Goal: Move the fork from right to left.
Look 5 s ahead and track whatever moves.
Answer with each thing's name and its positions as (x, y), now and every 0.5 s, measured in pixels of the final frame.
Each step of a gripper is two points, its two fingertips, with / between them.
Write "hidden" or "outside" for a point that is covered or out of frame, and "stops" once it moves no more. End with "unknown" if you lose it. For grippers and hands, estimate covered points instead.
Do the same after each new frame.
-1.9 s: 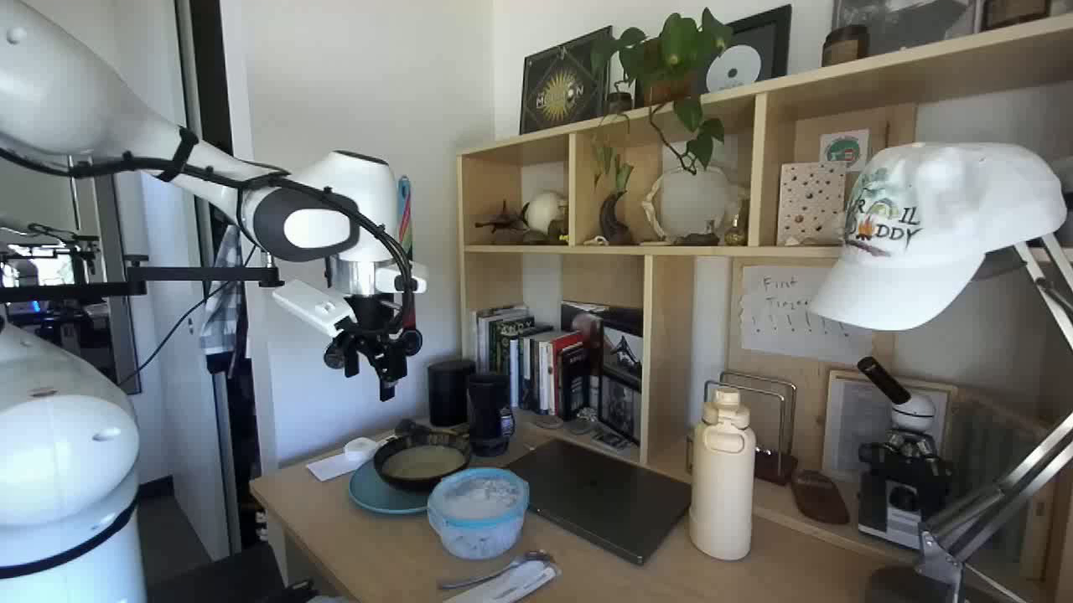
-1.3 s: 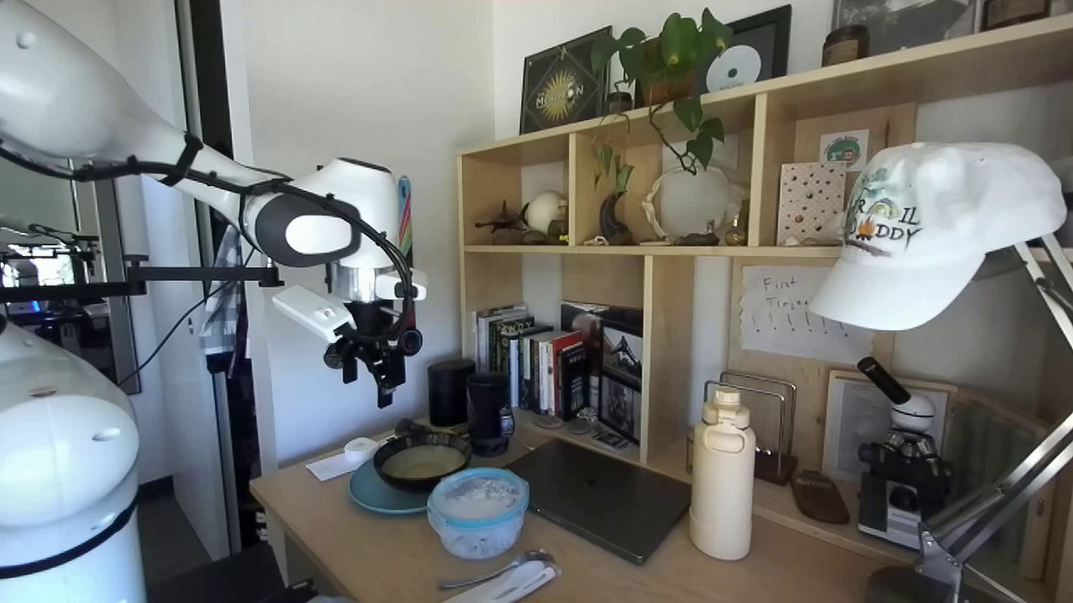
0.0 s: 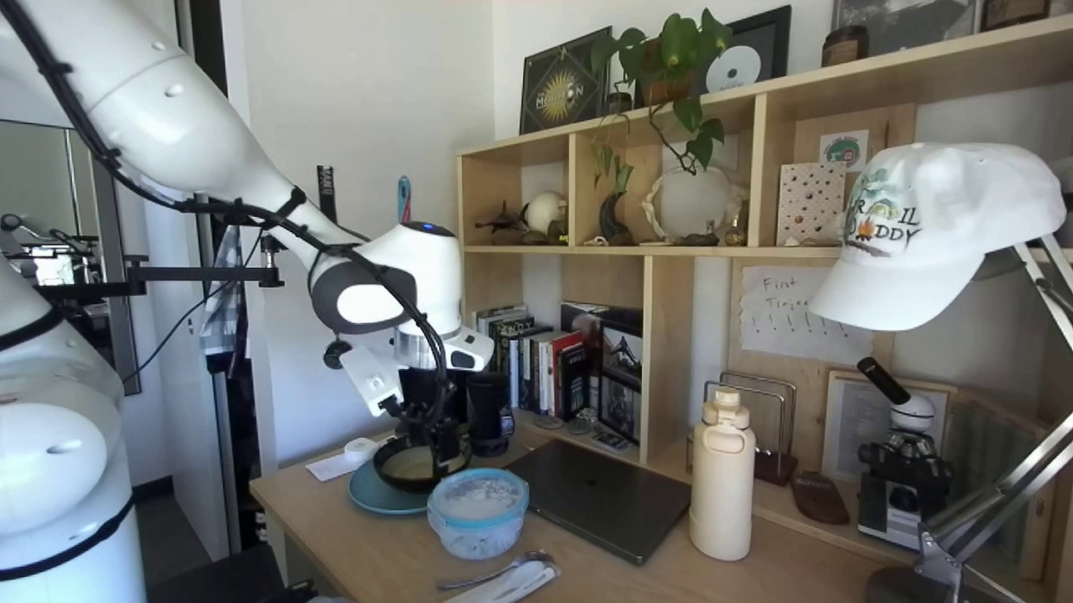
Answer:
gripper: (443, 474)/(418, 442) (453, 544)/(433, 504) outside/(427, 556) outside/(430, 569) outside/(433, 558) (458, 594)/(434, 553) (465, 594)/(450, 567) (460, 579)/(459, 576) (461, 584)/(449, 563) (465, 600)/(445, 558) (466, 595)/(454, 570)

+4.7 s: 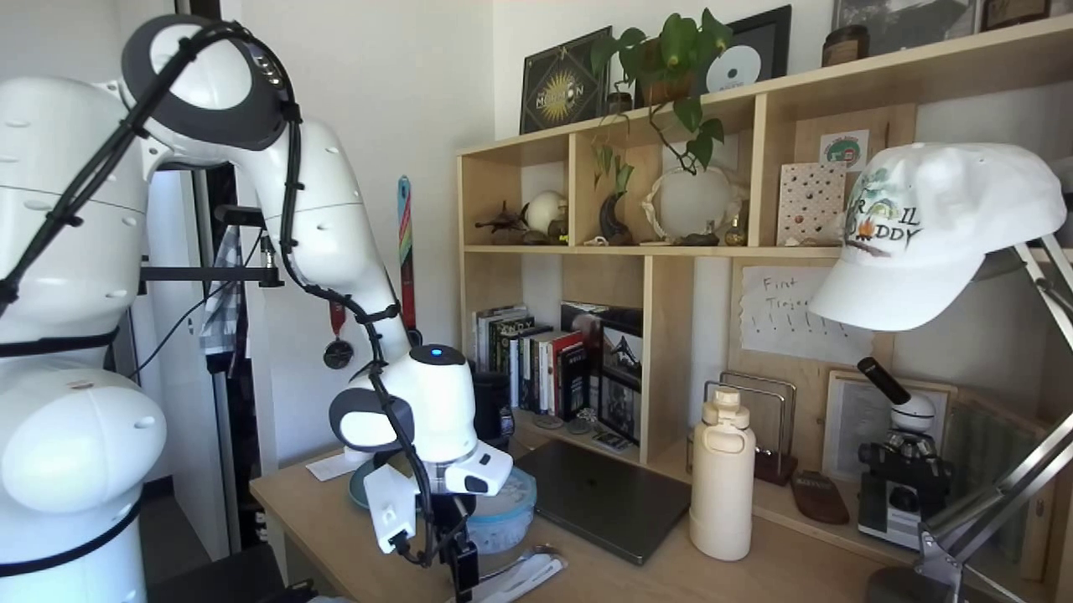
gripper: (466, 600)/(449, 563) (463, 588)/(457, 576) (457, 580)/(456, 578) (461, 590)/(454, 570) (466, 598)/(449, 557) (464, 598)/(447, 556) (467, 601)/(448, 561) (465, 601)/(451, 573) (457, 597)/(455, 593) stops

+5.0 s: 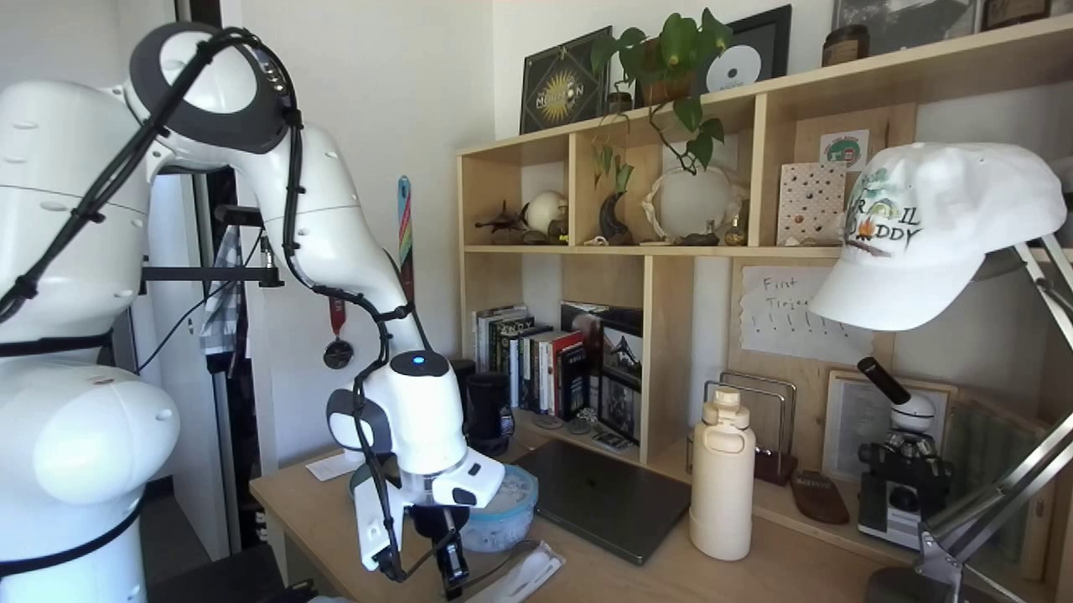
metal fork: (493, 568) (500, 561) (508, 555) (519, 540) (527, 505) (506, 450) (437, 391) (417, 385) (411, 406) (410, 427) (413, 442)
gripper: (455, 597)/(454, 595) (455, 597)/(454, 595) (462, 592)/(462, 590) (474, 573)/(474, 571) (492, 545)/(491, 543) (477, 480)/(476, 479) (407, 410)/(406, 409) (391, 404)/(390, 403) (394, 421)/(392, 421) (399, 445)/(397, 444) (417, 452)/(416, 452)

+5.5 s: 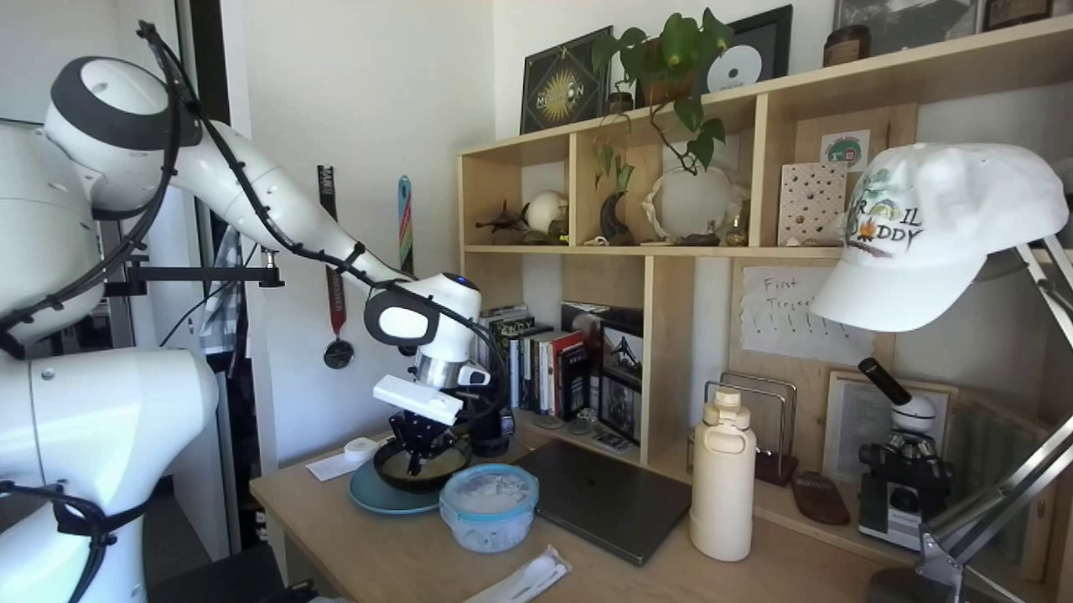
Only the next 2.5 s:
gripper: (417, 473)/(415, 472) (422, 487)/(412, 484) (442, 487)/(407, 471) (465, 459)/(423, 440) (471, 413)/(428, 399) (468, 374)/(425, 364)

